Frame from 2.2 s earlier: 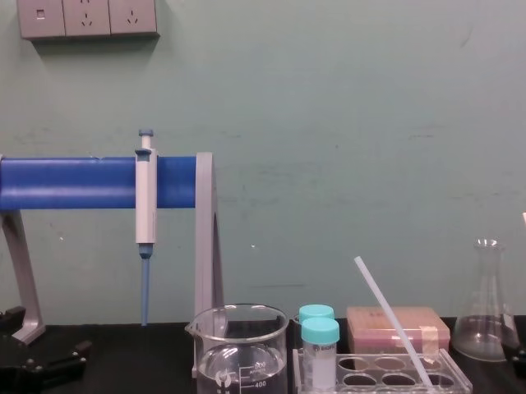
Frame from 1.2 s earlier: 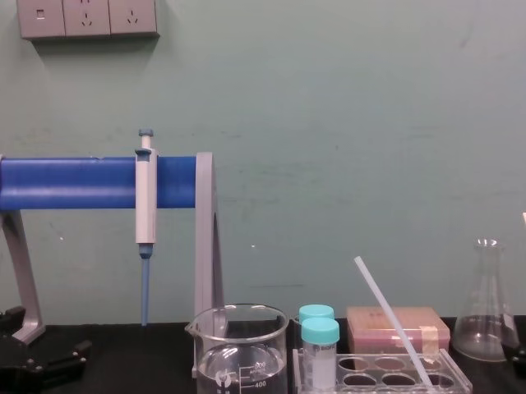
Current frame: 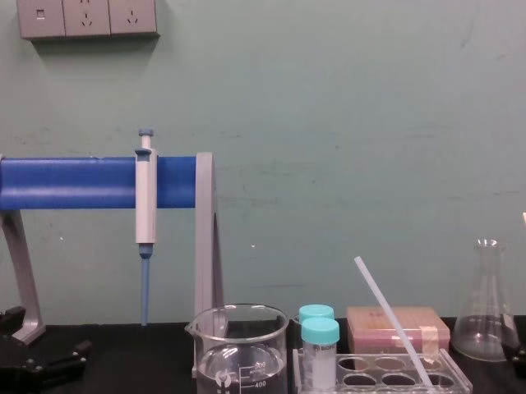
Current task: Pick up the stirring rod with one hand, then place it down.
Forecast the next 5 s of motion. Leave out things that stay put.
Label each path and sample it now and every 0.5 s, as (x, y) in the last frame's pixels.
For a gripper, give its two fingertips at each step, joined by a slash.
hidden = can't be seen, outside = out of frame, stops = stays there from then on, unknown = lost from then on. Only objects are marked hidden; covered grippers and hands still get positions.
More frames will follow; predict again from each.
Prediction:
right gripper: (506, 350)/(524, 317) (502, 337)/(524, 302) (471, 315)/(504, 276) (441, 293)/(482, 250) (407, 294)/(444, 258) (374, 295)/(406, 265) (348, 295)/(378, 273) (349, 300)/(379, 282) (351, 304)/(381, 290) (355, 306)/(380, 296) (362, 304)/(376, 298)

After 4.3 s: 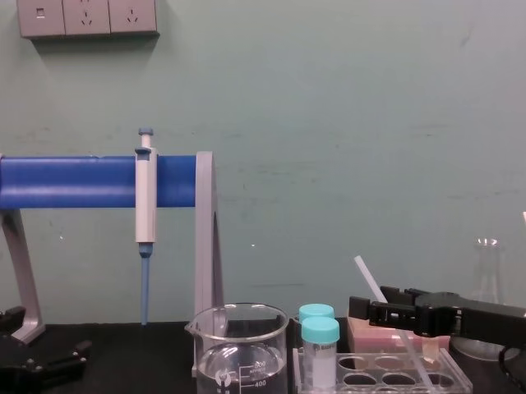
white stirring rod: (405, 343) (405, 343) (405, 343) (405, 342) (398, 302) (406, 233) (441, 230) (451, 236) (462, 242) (470, 247) (470, 247)
right gripper: (353, 307)/(382, 295) (359, 305)/(378, 297) (366, 303)/(373, 300) (369, 301)/(373, 299) (364, 254)/(370, 251) (376, 185)/(384, 181) (416, 181)/(427, 176) (428, 186)/(439, 181) (441, 190)/(452, 186) (450, 193)/(463, 190) (450, 193)/(463, 190)

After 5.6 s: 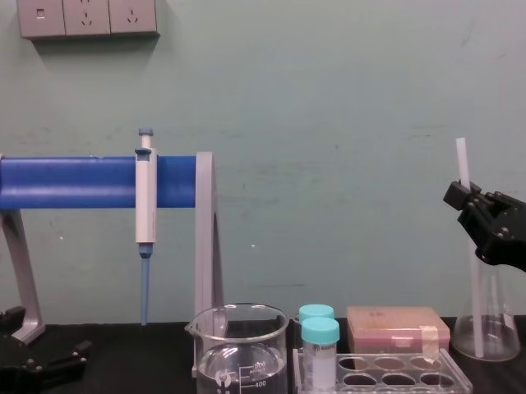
white stirring rod: (470, 247) (470, 247) (470, 247) (468, 248) (455, 254) (444, 265) (431, 274) (419, 289) (419, 311) (421, 318) (420, 318)
right gripper: (450, 193)/(463, 190) (450, 193)/(463, 190) (450, 193)/(463, 190) (448, 194)/(460, 190) (436, 198)/(447, 195) (426, 210)/(436, 206) (413, 219)/(423, 216) (402, 234)/(410, 232) (398, 258)/(406, 255) (396, 269)/(405, 266) (395, 269)/(406, 265)

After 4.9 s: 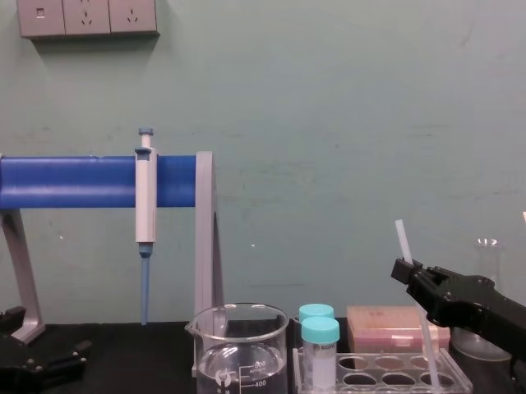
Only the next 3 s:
white stirring rod: (421, 318) (413, 328) (407, 342) stops
right gripper: (396, 269)/(405, 266) (389, 268)/(409, 262) (379, 267)/(415, 257) (406, 266)/(449, 252) (483, 266)/(521, 250) (503, 295)/(524, 278) (506, 300)/(524, 283)

